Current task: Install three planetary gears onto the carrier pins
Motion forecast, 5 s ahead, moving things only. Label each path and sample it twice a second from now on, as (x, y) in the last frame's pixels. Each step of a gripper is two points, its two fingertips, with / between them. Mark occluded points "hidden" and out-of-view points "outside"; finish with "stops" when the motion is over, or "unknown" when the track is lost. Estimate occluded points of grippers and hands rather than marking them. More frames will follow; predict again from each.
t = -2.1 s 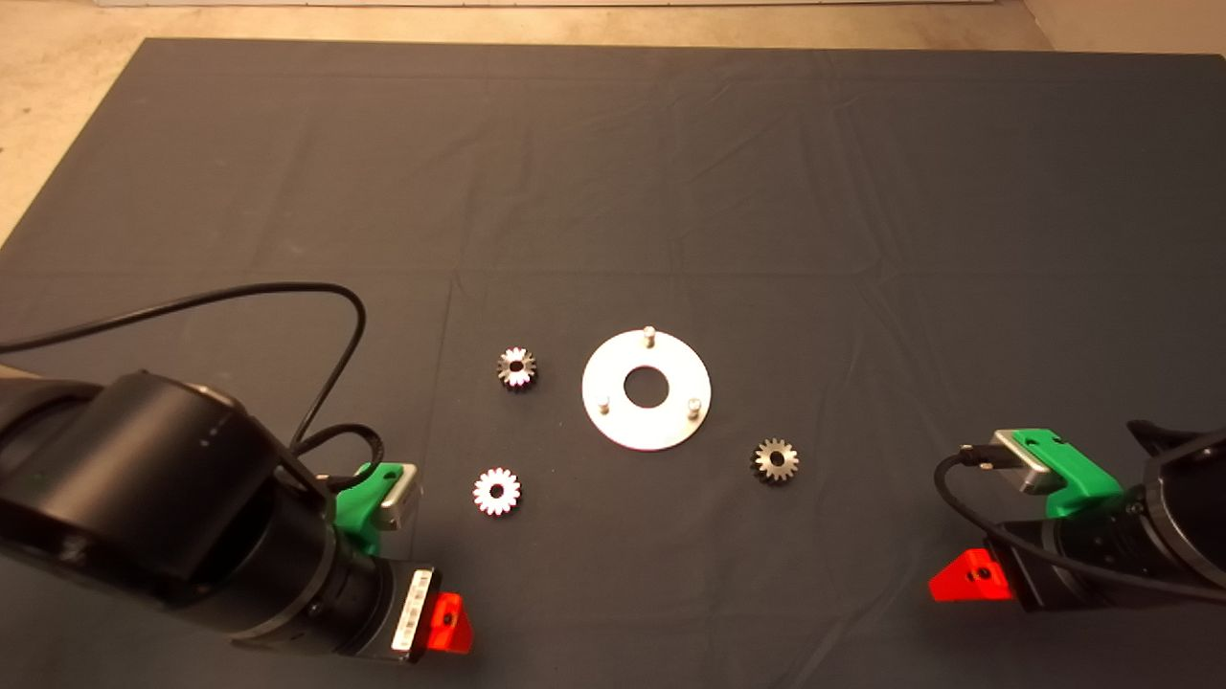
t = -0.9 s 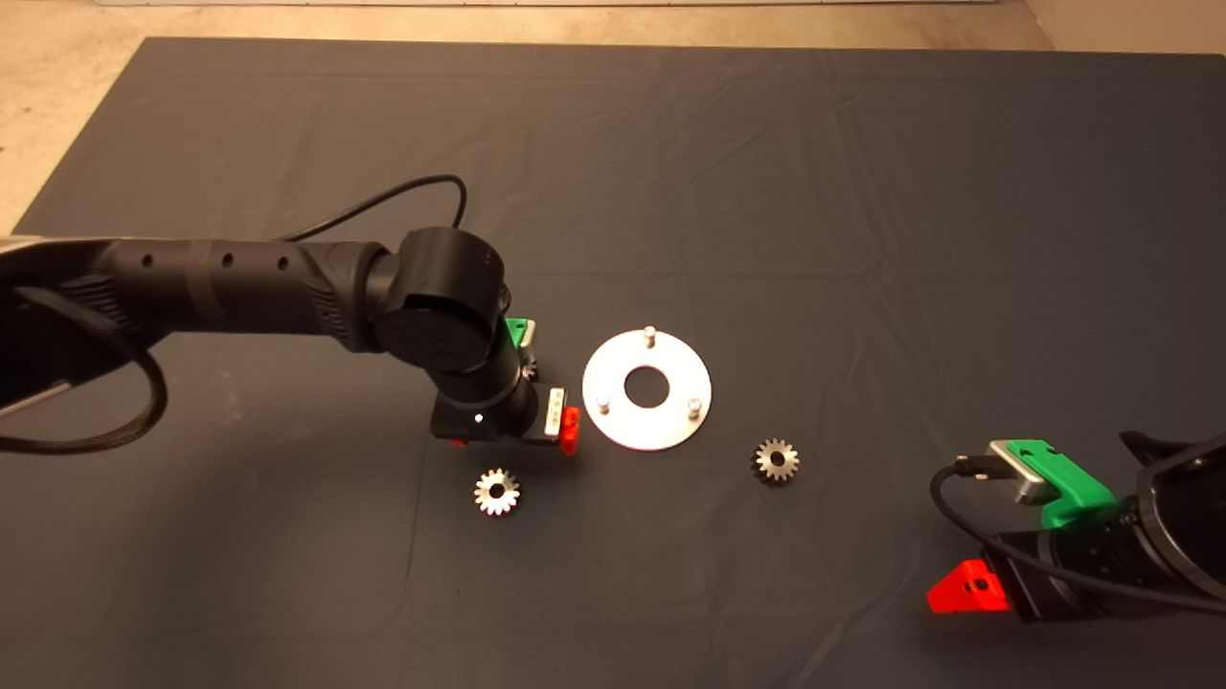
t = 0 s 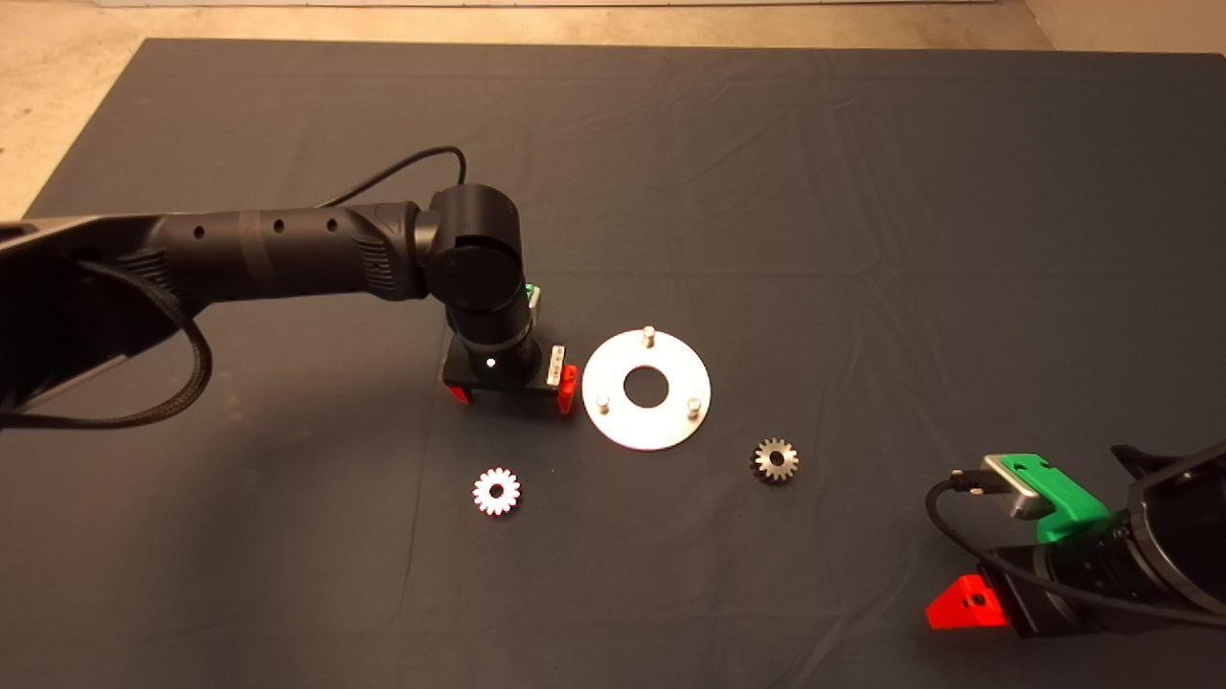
small metal gear: hidden (517, 369) (517, 369) (517, 369) (517, 369) (517, 369) (517, 369) (517, 370) (517, 371) (542, 371) (589, 297)
left gripper: (466, 400)/(565, 410) (458, 369)/(554, 377) (462, 371)/(552, 378) (466, 376)/(549, 382) (477, 385)/(549, 391) (487, 384)/(553, 392) (489, 381)/(549, 388) (491, 379)/(542, 384) (492, 377)/(540, 383) (517, 373)/(565, 383) (566, 300)/(614, 312)

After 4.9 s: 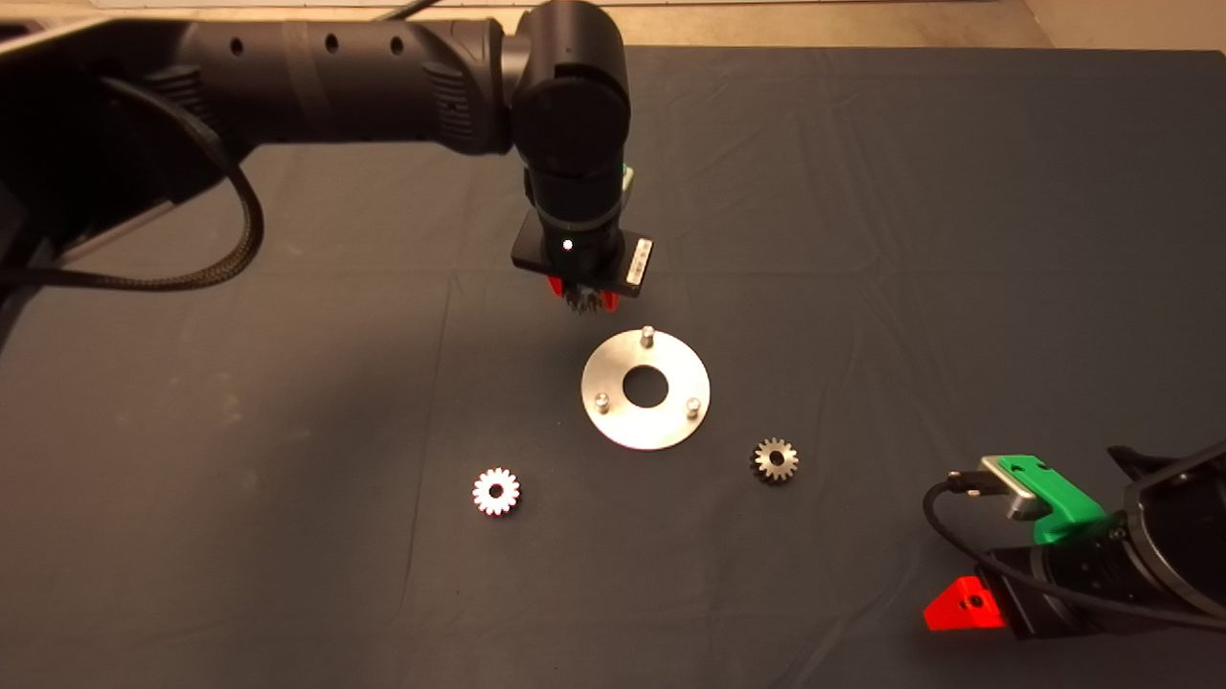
small metal gear: (584, 293) (622, 322) (606, 306) (624, 308) (635, 312) (659, 329) (669, 356) (664, 347) (660, 339) (654, 328) (644, 310)
left gripper: (561, 297)/(609, 308) (597, 320)/(645, 339) (581, 304)/(629, 323) (599, 306)/(648, 321) (610, 315)/(660, 320) (634, 335)/(686, 334) (644, 365)/(696, 361) (640, 356)/(690, 352) (635, 347)/(685, 344) (631, 336)/(679, 332) (621, 316)/(669, 314)
right gripper: (925, 622)/(935, 603) (923, 624)/(933, 605) (909, 626)/(919, 607) (903, 627)/(913, 608) (898, 622)/(907, 603) stops

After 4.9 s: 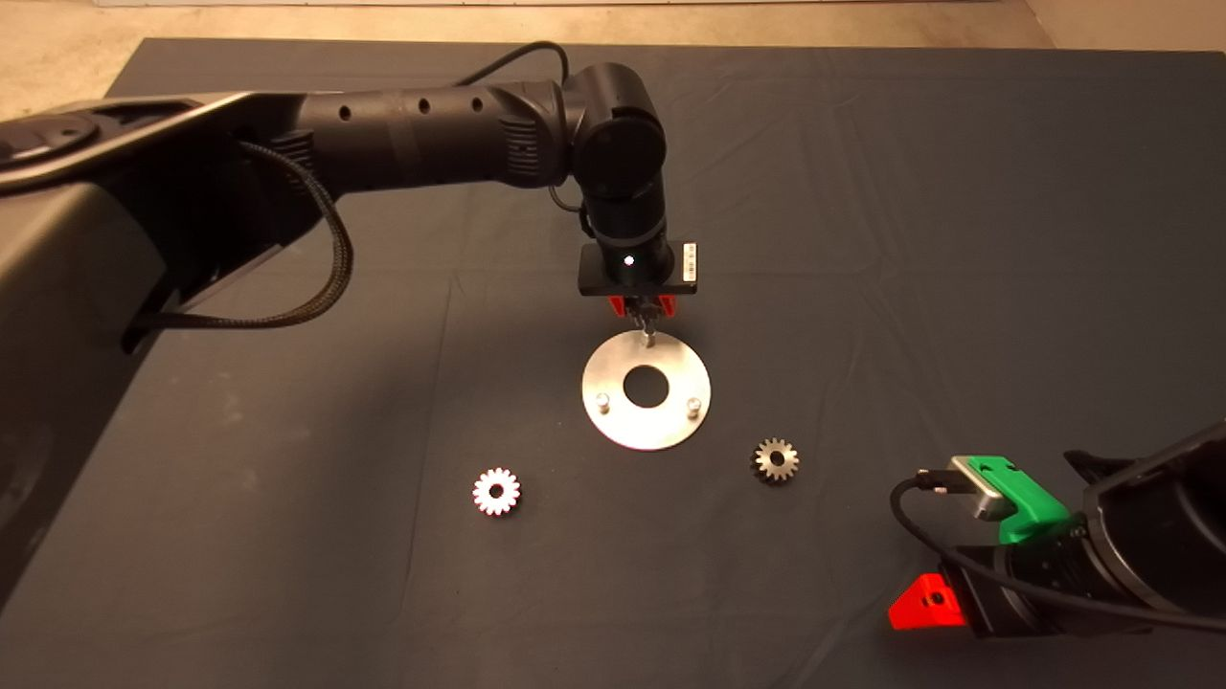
small metal gear: (644, 310) (644, 311) (645, 315) (646, 319) (647, 322) (647, 322) (649, 337) (649, 337) (656, 335) stops
left gripper: (621, 316)/(669, 314) (621, 317)/(670, 315) (622, 321)/(671, 319) (623, 325)/(672, 324) (623, 327)/(672, 327) (623, 327)/(672, 327) (625, 341)/(674, 344) (625, 341)/(674, 344) (631, 339)/(681, 343) stops

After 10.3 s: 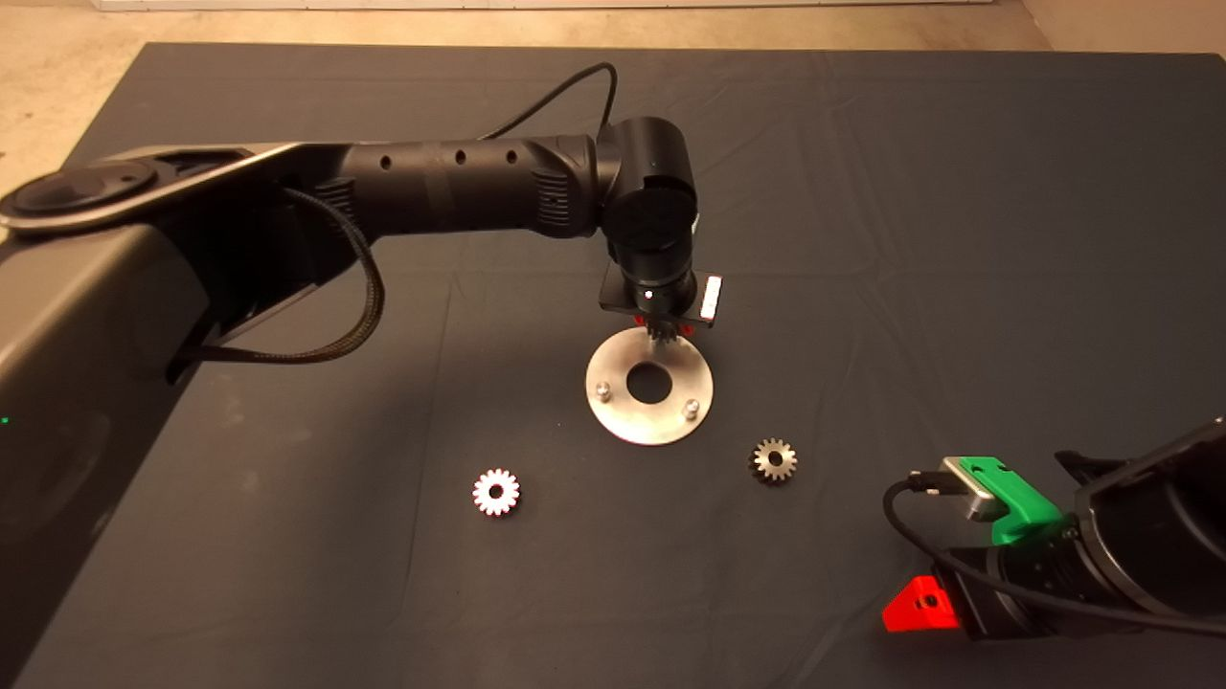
small metal gear: (665, 325) (665, 325) (665, 327) (665, 327) (661, 327) (652, 331) (635, 341) (630, 342) stops
left gripper: (640, 323)/(688, 333) (640, 325)/(688, 335) (640, 325)/(688, 335) (640, 325)/(688, 335) (638, 325)/(685, 335) (629, 330)/(676, 339) (612, 341)/(658, 349) (604, 332)/(655, 340) (586, 269)/(642, 281) (550, 300)/(615, 324) (491, 398)/(564, 420)

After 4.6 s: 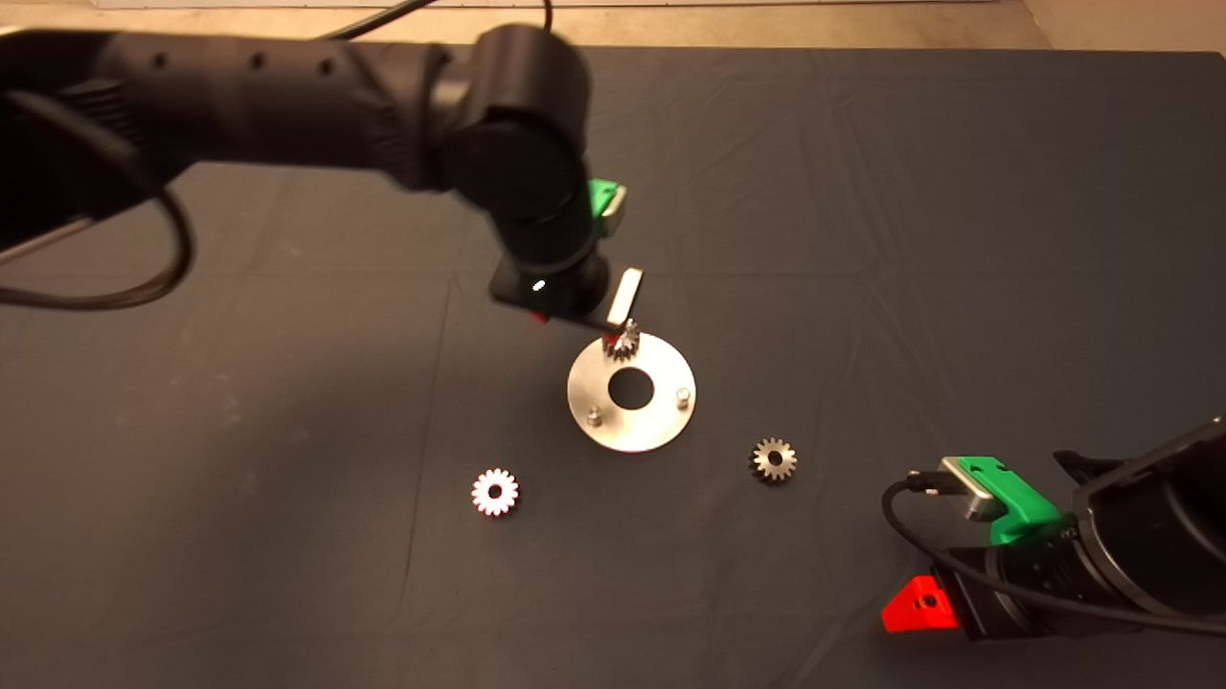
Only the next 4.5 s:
left gripper: (542, 318)/(609, 344) (478, 418)/(553, 439) (452, 468)/(531, 483) (457, 477)/(538, 490) (461, 484)/(541, 495) (465, 487)/(543, 497) (468, 491)/(545, 499) (474, 489)/(544, 495) (477, 488)/(536, 494) (477, 488)/(530, 494)

